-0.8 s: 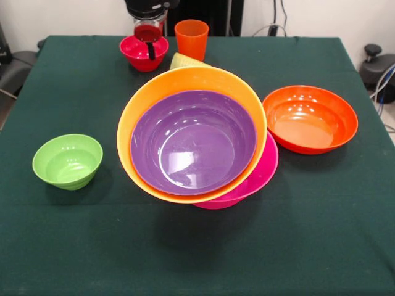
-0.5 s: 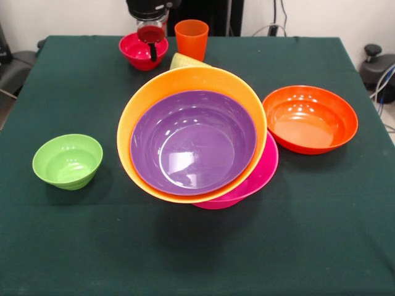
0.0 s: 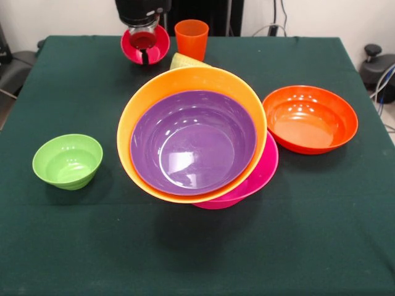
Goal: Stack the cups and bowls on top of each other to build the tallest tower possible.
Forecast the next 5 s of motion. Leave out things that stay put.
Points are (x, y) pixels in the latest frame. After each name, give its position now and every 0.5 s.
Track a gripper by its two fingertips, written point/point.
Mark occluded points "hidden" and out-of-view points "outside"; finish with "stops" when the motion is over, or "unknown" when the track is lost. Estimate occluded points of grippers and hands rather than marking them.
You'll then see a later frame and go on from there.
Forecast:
robot gripper: (146, 64)/(149, 49) (141, 68)/(144, 53) (139, 73)/(142, 57) (129, 68)/(133, 53) (122, 63)/(126, 49) (127, 63)/(131, 48) (147, 61)/(150, 47) (158, 59)/(160, 44) (152, 56)/(155, 42) (154, 55)/(156, 41) (159, 55)/(161, 41)

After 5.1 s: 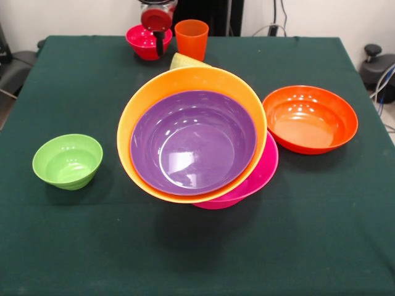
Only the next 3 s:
robot gripper: (160, 55)/(162, 41) (179, 54)/(181, 40) (176, 39)/(179, 26) (168, 31)/(174, 17) (169, 46)/(176, 35) (183, 62)/(189, 48) (198, 57)/(202, 42)

